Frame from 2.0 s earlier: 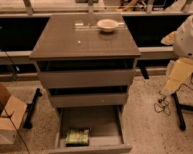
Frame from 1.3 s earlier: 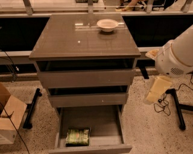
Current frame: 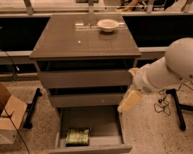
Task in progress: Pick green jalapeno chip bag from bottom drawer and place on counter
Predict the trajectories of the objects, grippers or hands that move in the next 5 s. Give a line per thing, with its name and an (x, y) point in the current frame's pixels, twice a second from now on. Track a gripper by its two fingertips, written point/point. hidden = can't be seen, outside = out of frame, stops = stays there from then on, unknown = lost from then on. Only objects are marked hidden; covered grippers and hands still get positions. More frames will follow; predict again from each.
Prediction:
robot gripper with yellow fingers: (120, 110)/(129, 71) (110, 118)/(120, 82) (100, 125)/(111, 93) (94, 130)/(104, 100) (90, 127)/(102, 99) (84, 125)/(97, 99) (79, 128)/(92, 106) (76, 132)/(88, 112) (75, 132)/(88, 113) (75, 132)/(89, 115) (77, 134)/(90, 118)

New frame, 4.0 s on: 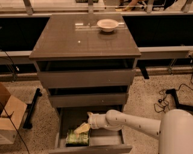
green jalapeno chip bag: (78, 137) (78, 137) (78, 137) (78, 137) (78, 137) (78, 137) (78, 137) (78, 138) (77, 138) (76, 130) (77, 121)
robot gripper with yellow fingers: (75, 132)/(88, 113) (75, 132)/(89, 115) (77, 134)/(90, 118) (78, 137)/(90, 121) (78, 139)/(91, 125) (78, 141)/(90, 128) (80, 140)/(88, 131) (82, 137)/(85, 133) (81, 136)/(83, 134) (80, 127)/(81, 125) (83, 119)/(84, 116)

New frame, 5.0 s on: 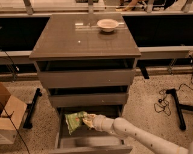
green jalapeno chip bag: (77, 121) (75, 117) (71, 109) (65, 96) (60, 84) (58, 77) (62, 64) (66, 45) (68, 34) (70, 26) (74, 27)
robot gripper with yellow fingers: (83, 119)/(84, 116) (84, 114)/(85, 109) (81, 105)/(83, 99) (75, 91)/(77, 82) (70, 77)/(72, 67) (68, 69)/(71, 60) (70, 55)/(72, 46) (71, 37)/(72, 27) (72, 26)/(73, 17) (74, 17)/(76, 8) (76, 20)/(77, 6)

